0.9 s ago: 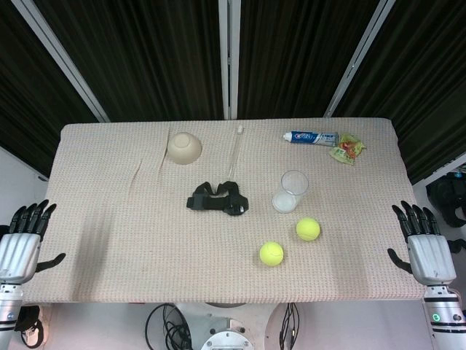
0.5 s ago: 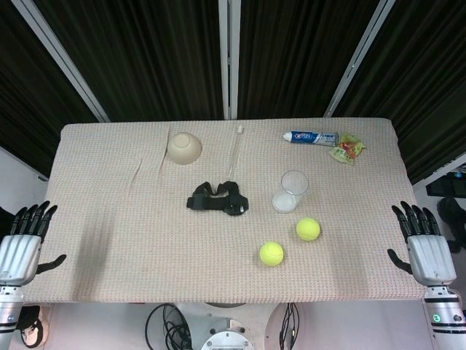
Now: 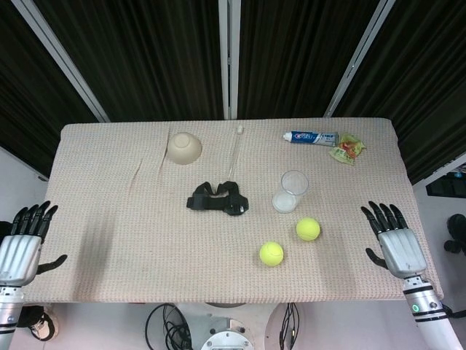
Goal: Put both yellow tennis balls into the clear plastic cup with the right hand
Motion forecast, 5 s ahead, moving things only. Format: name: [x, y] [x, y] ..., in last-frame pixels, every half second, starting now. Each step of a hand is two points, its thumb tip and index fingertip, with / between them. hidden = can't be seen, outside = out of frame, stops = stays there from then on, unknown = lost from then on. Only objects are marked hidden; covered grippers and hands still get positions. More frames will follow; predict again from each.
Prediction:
yellow tennis ball: [308, 229] [308, 229] [307, 229] [313, 219] [317, 194] [304, 180] [290, 198] [287, 200] stops
left robot hand: [67, 256]/[58, 206] [64, 256]/[55, 206] [62, 256]/[52, 206] [62, 256]/[52, 206] [63, 258]/[54, 207] [62, 257]/[53, 207] [61, 256]/[52, 206] [58, 255]/[45, 204] [57, 256]/[44, 205] [53, 256]/[39, 205] [51, 257]/[36, 205]
right robot hand: [367, 249]/[362, 207] [336, 245]/[325, 207] [314, 241]/[300, 212] [316, 231]/[305, 206] [318, 207]/[309, 180] [304, 193]/[295, 166] [299, 197]/[288, 157] [294, 245]/[270, 210] [296, 268]/[267, 238] [281, 268]/[256, 242] [277, 259]/[258, 241]

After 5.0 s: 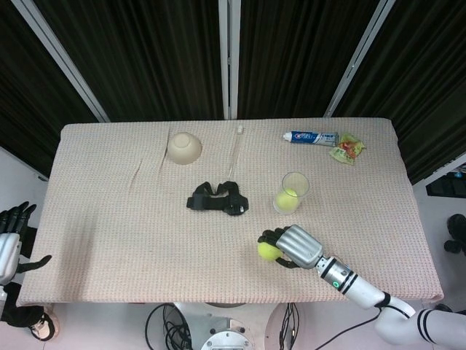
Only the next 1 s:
yellow tennis ball: [270, 249] [293, 187] [296, 184]
right robot hand: [277, 259]/[258, 241] [296, 201]/[283, 176] [305, 197]/[291, 163]

